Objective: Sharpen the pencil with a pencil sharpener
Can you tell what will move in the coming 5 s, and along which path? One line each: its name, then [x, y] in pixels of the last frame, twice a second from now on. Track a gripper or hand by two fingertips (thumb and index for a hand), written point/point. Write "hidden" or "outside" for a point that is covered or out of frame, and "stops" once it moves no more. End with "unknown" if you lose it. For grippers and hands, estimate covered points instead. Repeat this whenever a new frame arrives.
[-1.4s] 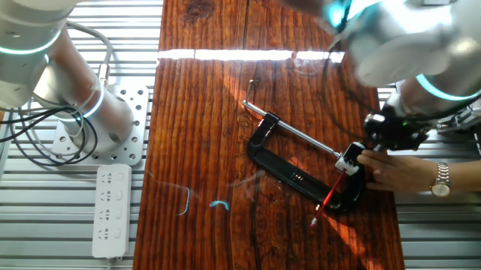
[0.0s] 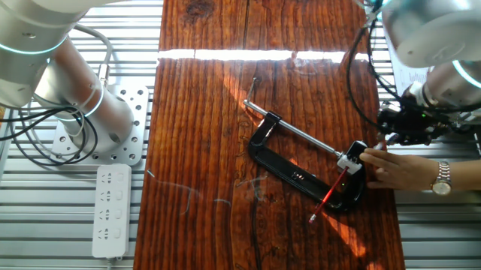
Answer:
human hand: [375, 153]/[360, 156] [374, 153]/[359, 156] [388, 160]/[378, 170] [412, 157]/[405, 169] outside outside outside outside outside outside outside
gripper: [381, 140]/[384, 141] [380, 131]/[395, 139] [382, 131]/[393, 139] [388, 135]/[388, 135] [388, 134]/[388, 134] [388, 133]/[388, 133] [389, 133]/[389, 133] [387, 133]/[387, 133] [367, 132]/[367, 132] [347, 129]/[347, 129] [354, 132]/[354, 132]

